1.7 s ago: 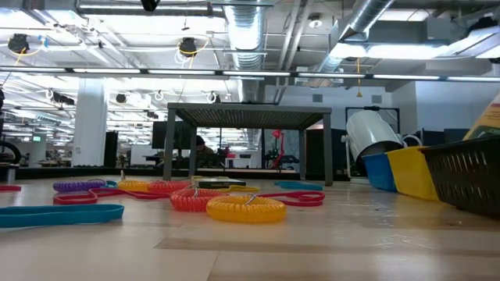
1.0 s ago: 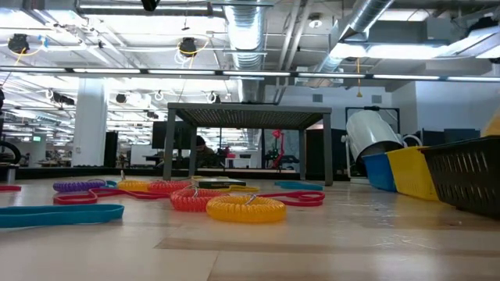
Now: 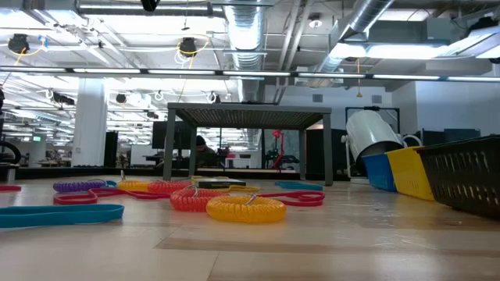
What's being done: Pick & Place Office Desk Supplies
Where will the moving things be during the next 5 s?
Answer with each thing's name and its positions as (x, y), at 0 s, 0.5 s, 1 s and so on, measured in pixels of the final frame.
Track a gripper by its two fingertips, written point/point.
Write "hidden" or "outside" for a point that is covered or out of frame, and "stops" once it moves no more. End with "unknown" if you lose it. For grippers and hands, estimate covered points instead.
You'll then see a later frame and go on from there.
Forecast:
red rubber band: (291, 198) (291, 198) (291, 198) (291, 198) (291, 198) (291, 198) (292, 198) (294, 198) (301, 196) (321, 130) (394, 81)
robot's right gripper: outside (436, 51)/(441, 68) (352, 59)/(357, 69) (314, 102)/(321, 110) (297, 149)/(305, 153) (279, 163)/(294, 166) (288, 180)/(305, 181) (303, 206)/(316, 204) (305, 197)/(305, 197) (311, 112)/(311, 112) (382, 65)/(382, 65)

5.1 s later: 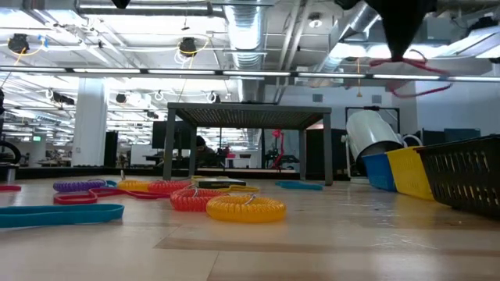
red rubber band: (411, 73) (458, 118) (445, 147) (447, 149) (455, 137) (443, 137) (446, 135) (449, 126) hidden hidden hidden
robot's right gripper: (396, 64)/(396, 64) (443, 110)/(443, 110) (436, 145)/(436, 145) (442, 147)/(444, 147) (446, 129)/(459, 136) (433, 124)/(444, 130) (441, 130)/(454, 136) (438, 106)/(454, 121) (440, 101)/(463, 121) (420, 90)/(436, 109) (343, 55)/(348, 64)

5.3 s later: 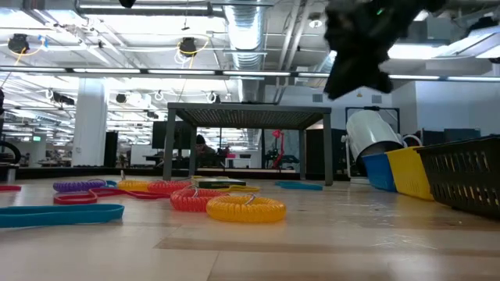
teal rubber band: (302, 186) (303, 185) (304, 184) (305, 183) (307, 185) (322, 149) (388, 132) (467, 121) (480, 124) (469, 131) hidden
robot's right gripper: (323, 97)/(327, 101) (309, 148)/(311, 149) (303, 178)/(309, 178) (309, 198)/(314, 195) (309, 191)/(310, 191) (317, 138)/(317, 138) (377, 109)/(377, 109) (468, 111)/(468, 111) (468, 128)/(473, 131) (447, 125)/(467, 136) (413, 134)/(437, 150)

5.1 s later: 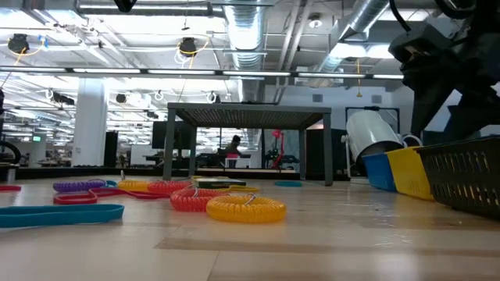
robot's right gripper: (413, 135)/(438, 151) (361, 90)/(374, 105) (316, 116)/(319, 119) (281, 152)/(283, 151) (286, 161)/(288, 161) (286, 162)/(289, 162) (289, 172)/(293, 171) (288, 186)/(292, 185) (294, 188)/(294, 188) stops

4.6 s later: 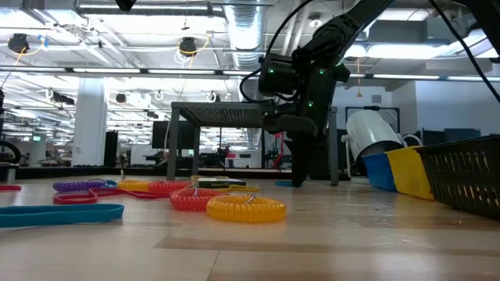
teal rubber band: (288, 183) (288, 183) (288, 183) (288, 183) (288, 183) (288, 183) (288, 183) (288, 182) (288, 158) (313, 119) (395, 103)
robot's right gripper: (294, 188)/(294, 188) (300, 191)/(300, 191) (294, 188)/(295, 189) (288, 183)/(290, 181) (288, 183)/(291, 182) (290, 190)/(292, 189) (292, 191)/(292, 191) (291, 186)/(291, 186) (283, 156)/(283, 156) (299, 105)/(299, 105) (390, 82)/(390, 82)

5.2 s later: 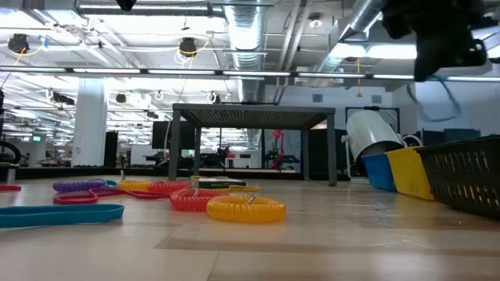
teal rubber band: (434, 98) (471, 148) hidden hidden hidden hidden hidden hidden hidden hidden hidden
robot's right gripper: (420, 81)/(420, 81) (467, 140)/(467, 140) (456, 146)/(457, 147) (438, 130)/(467, 148) (458, 141)/(475, 150) (477, 118)/(475, 128) (412, 70)/(419, 97) outside (281, 36)/(278, 69) (230, 154)/(235, 174) (239, 216)/(244, 221)

